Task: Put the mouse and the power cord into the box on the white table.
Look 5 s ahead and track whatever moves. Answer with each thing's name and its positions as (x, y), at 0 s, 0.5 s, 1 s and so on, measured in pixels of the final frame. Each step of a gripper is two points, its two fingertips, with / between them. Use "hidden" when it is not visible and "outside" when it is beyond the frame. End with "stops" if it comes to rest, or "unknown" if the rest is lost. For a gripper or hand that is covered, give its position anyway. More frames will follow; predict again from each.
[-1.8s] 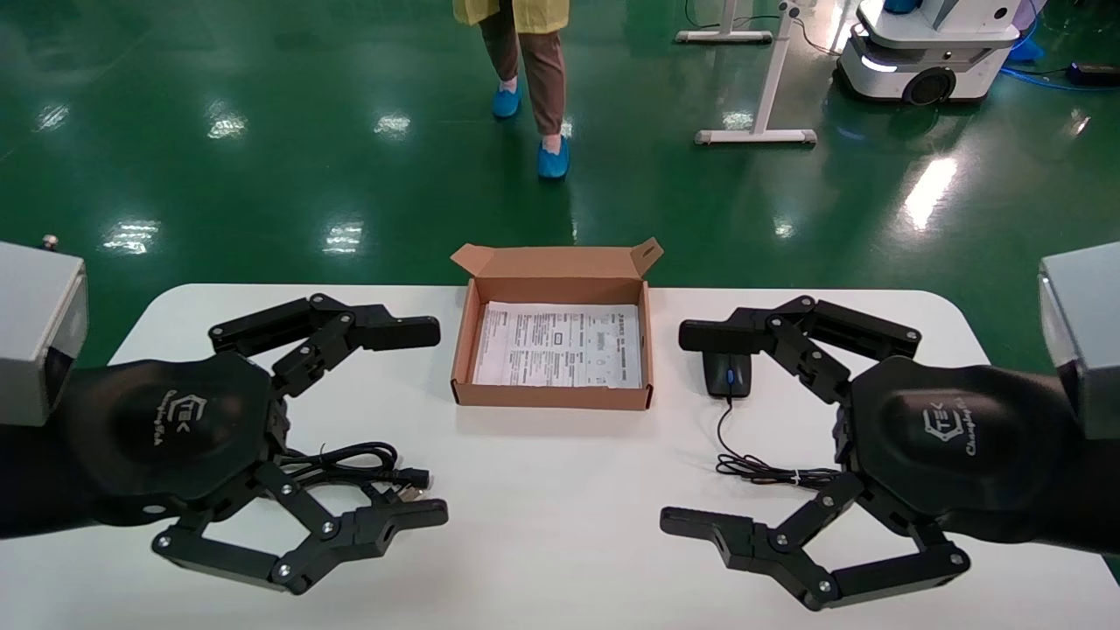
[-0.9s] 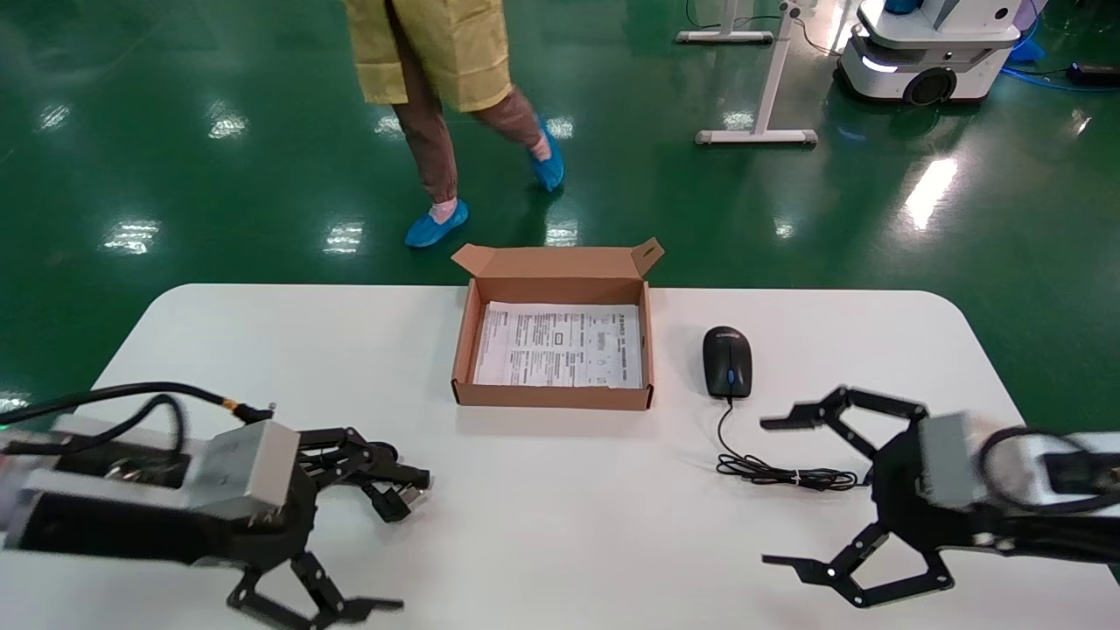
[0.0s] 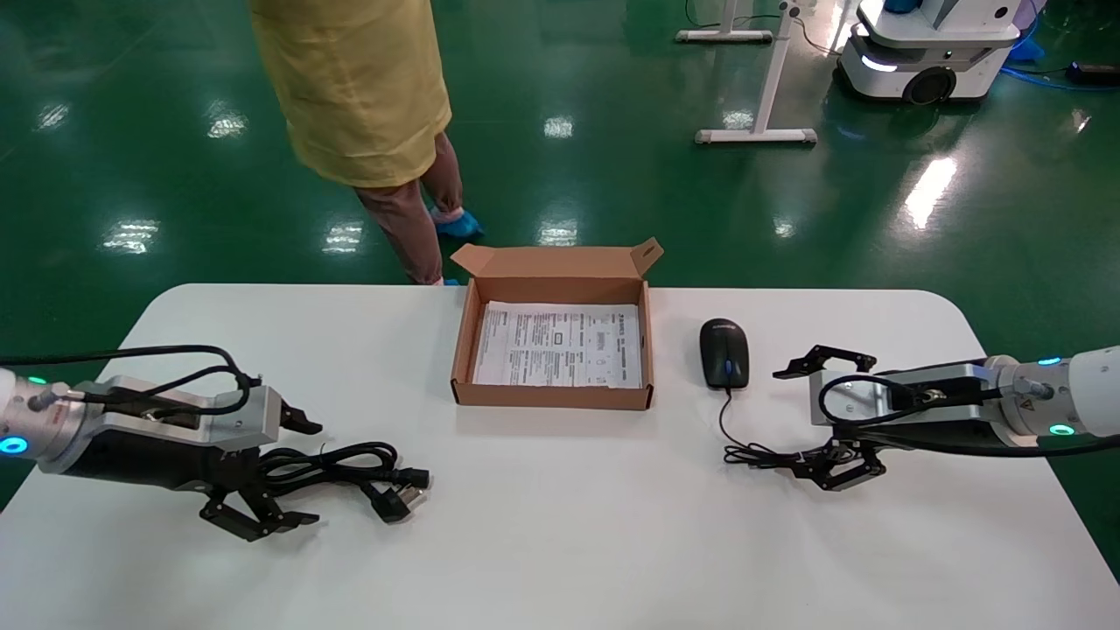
black wired mouse: (723, 355) (723, 355) (723, 355) (720, 351) (717, 347) (717, 316) (645, 286) (562, 329) (546, 344) stops
bundled black power cord: (339, 476) (339, 476) (339, 476) (340, 484) (341, 492) (329, 447) (328, 154) (329, 106) (361, 150) (400, 198) (440, 246)
robot's left gripper: (309, 510)/(318, 438) (314, 524)/(324, 451) (318, 530)/(326, 458) (323, 524)/(330, 464) (330, 509)/(333, 478) (332, 454)/(332, 444) (331, 191)/(328, 182) (324, 116)/(320, 106) (307, 140)/(304, 130) (293, 171)/(290, 161) (419, 241)/(418, 232)
robot's right gripper: (791, 458)/(788, 387) (801, 479)/(796, 407) (806, 477)/(805, 408) (802, 471)/(800, 414) (796, 457)/(795, 428) (802, 368)/(803, 359) (732, 188)/(733, 181) (624, 229)/(624, 222) (580, 283)/(580, 277) (568, 335)/(567, 329) (603, 313)/(602, 295)

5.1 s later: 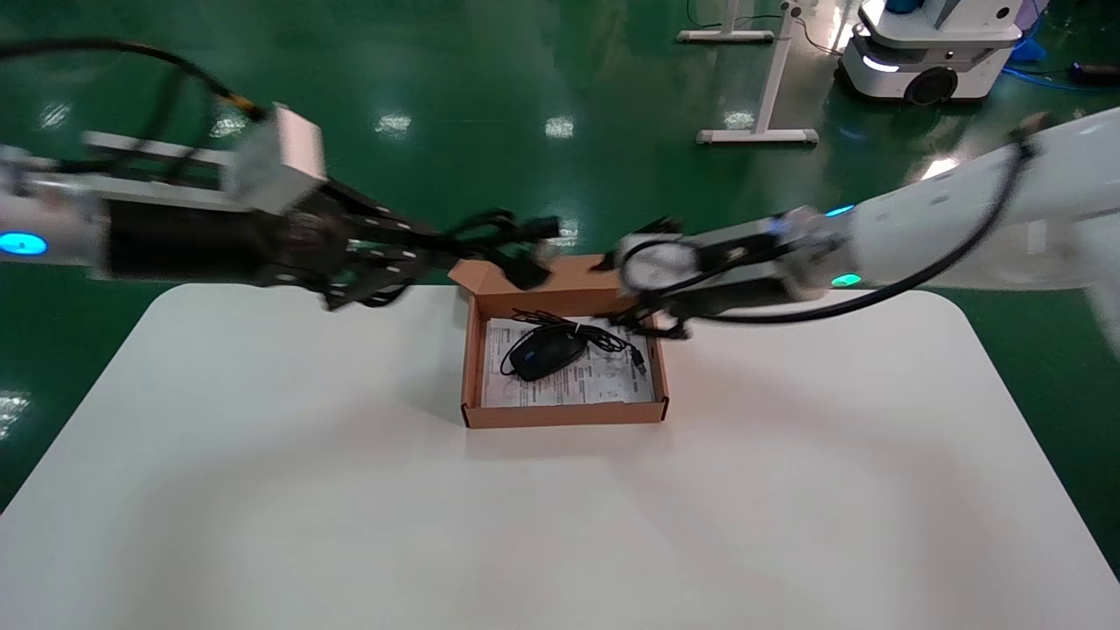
bundled black power cord: (448, 256) (512, 302) (562, 342) (553, 355) stops
robot's left gripper: (458, 259)/(456, 251) (560, 317)/(558, 310) (557, 330)/(555, 322) (560, 321)/(554, 303) (544, 313)/(525, 267) (503, 330)/(478, 255) (448, 414)/(435, 299) (417, 506)/(419, 358) (417, 500)/(418, 354) stops
robot's right gripper: (631, 299)/(629, 276) (783, 284)/(784, 228) (807, 308)/(811, 234) (777, 307)/(788, 229) (736, 311)/(757, 230) (711, 337)/(737, 246) (699, 416)/(717, 300) (699, 514)/(704, 365) (699, 505)/(706, 359) stops

